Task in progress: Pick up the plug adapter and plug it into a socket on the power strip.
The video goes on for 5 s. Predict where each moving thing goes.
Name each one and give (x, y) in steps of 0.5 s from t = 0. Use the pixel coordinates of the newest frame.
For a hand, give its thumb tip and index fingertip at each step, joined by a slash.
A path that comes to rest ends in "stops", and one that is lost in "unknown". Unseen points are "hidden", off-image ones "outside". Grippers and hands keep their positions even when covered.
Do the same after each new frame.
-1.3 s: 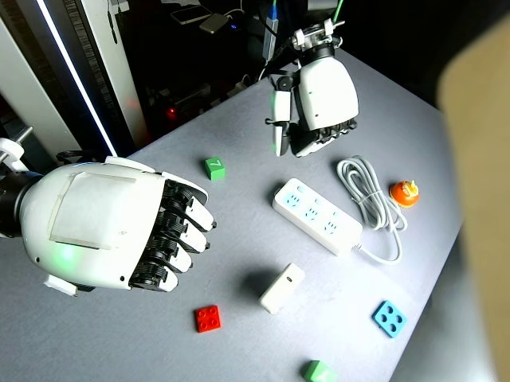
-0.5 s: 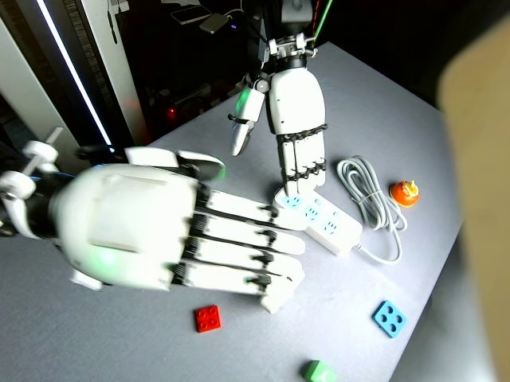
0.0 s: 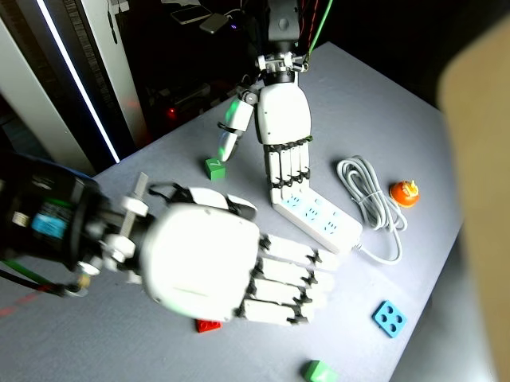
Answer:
white plug adapter: hidden hidden hidden (282, 288) (282, 288) (282, 288) (279, 285) (274, 281) (268, 279) hidden hidden
left robot hand: (255, 213)/(339, 263) (259, 230)/(335, 277) (262, 247)/(332, 292) (266, 260)/(329, 303) (269, 261)/(329, 303) (273, 262)/(329, 302) (271, 265)/(317, 296) (268, 268)/(301, 290) (260, 267)/(290, 286) (268, 262)/(298, 277) (327, 240)/(356, 249)

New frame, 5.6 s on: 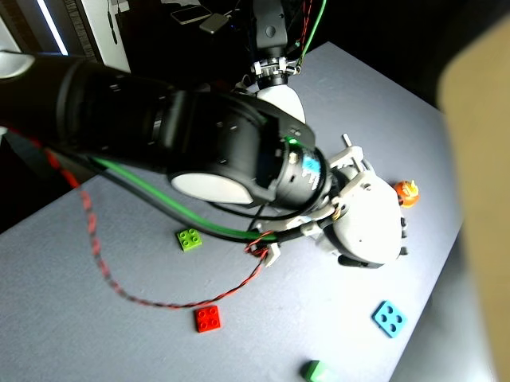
white plug adapter: (338, 232) (343, 221) (343, 222) (343, 223) (342, 224) stops
left robot hand: (343, 212)/(373, 216) (343, 205)/(370, 212) (344, 206)/(371, 213) (344, 207)/(371, 214) (342, 208)/(369, 215) (340, 209)/(367, 216) stops

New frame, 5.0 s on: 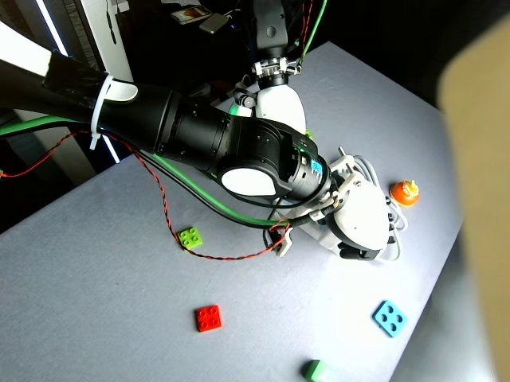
left robot hand: (335, 208)/(363, 215) (332, 208)/(361, 215) (332, 208)/(361, 215) (329, 207)/(364, 213) (324, 205)/(371, 209) (325, 205)/(380, 217) (328, 202)/(387, 219) (297, 201)/(358, 233) (262, 211)/(307, 242) (233, 208)/(262, 233) (221, 213)/(234, 232)
right robot hand: (226, 166)/(279, 201) (226, 166)/(279, 201) (226, 166)/(279, 201) (226, 166)/(279, 201) (226, 166)/(279, 201) (226, 166)/(279, 201) (230, 164)/(282, 200) (250, 163)/(299, 196) (270, 164)/(311, 192) (287, 161)/(319, 173) (299, 158)/(321, 157)

